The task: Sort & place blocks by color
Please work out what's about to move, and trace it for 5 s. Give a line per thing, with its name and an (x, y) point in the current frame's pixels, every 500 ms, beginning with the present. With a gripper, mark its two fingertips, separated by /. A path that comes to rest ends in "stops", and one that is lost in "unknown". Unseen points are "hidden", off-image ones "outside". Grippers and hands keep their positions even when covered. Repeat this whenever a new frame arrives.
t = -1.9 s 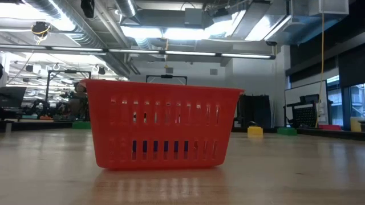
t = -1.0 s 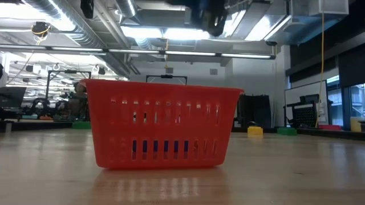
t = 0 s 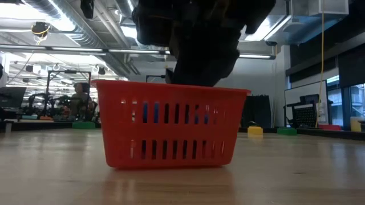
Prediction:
blue block: (174, 118) (171, 137) (169, 145) stops
robot's left gripper: outside outside outside outside outside outside outside outside outside (136, 4)/outside (152, 71)/(160, 66)
robot's right gripper: (162, 120)/(161, 129) (161, 120)/(159, 129) (162, 109)/(159, 124) (179, 25)/(175, 46) (215, 8)/(210, 23) outside outside outside outside stops

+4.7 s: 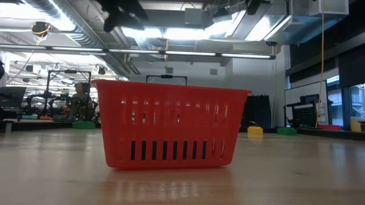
robot's left gripper: (145, 31)/(149, 23) (153, 97)/(164, 93) (171, 110)/(183, 104) (168, 113)/(180, 108) (167, 105)/(180, 102) (170, 124)/(183, 121) (169, 124)/(182, 122) (167, 125)/(180, 122) (166, 132)/(180, 130) (167, 132)/(180, 130) (169, 129)/(180, 128)

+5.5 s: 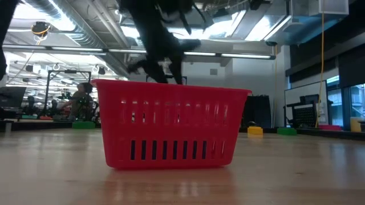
blue block: hidden (150, 4) hidden hidden hidden (183, 10) (176, 59) (168, 100) (164, 110) (161, 116) (159, 117)
robot's left gripper: (171, 89)/(180, 87) (158, 29)/(163, 23) outside outside outside (185, 3)/outside (175, 81)/(178, 74) (174, 103)/(175, 99) (170, 120)/(171, 118) (172, 122)/(176, 115) (174, 121)/(177, 113)

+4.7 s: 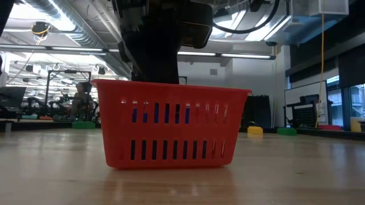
blue block: (161, 116) (159, 117) (156, 118) (156, 118) (154, 118) stops
robot's left gripper: (172, 121)/(177, 113) (175, 120)/(178, 110) (176, 120)/(179, 111) (177, 122)/(182, 108) (189, 23)/outside outside outside outside outside stops
robot's right gripper: outside outside outside outside outside outside outside outside outside outside (232, 25)/(243, 38)

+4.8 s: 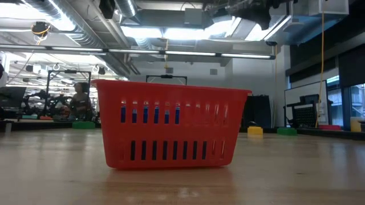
green block: (287, 131) (287, 131) (287, 131) (287, 131) (285, 131) (279, 131) (278, 131) (271, 113) (257, 76) hidden hidden
robot's right gripper: outside/(230, 16) (249, 69)/(265, 72) (270, 116)/(289, 117) (273, 125)/(290, 124) (270, 130)/(287, 129) (266, 132)/(282, 132) (270, 132)/(279, 132) (267, 125)/(275, 125) (246, 63)/(252, 67) outside/(215, 9) outside

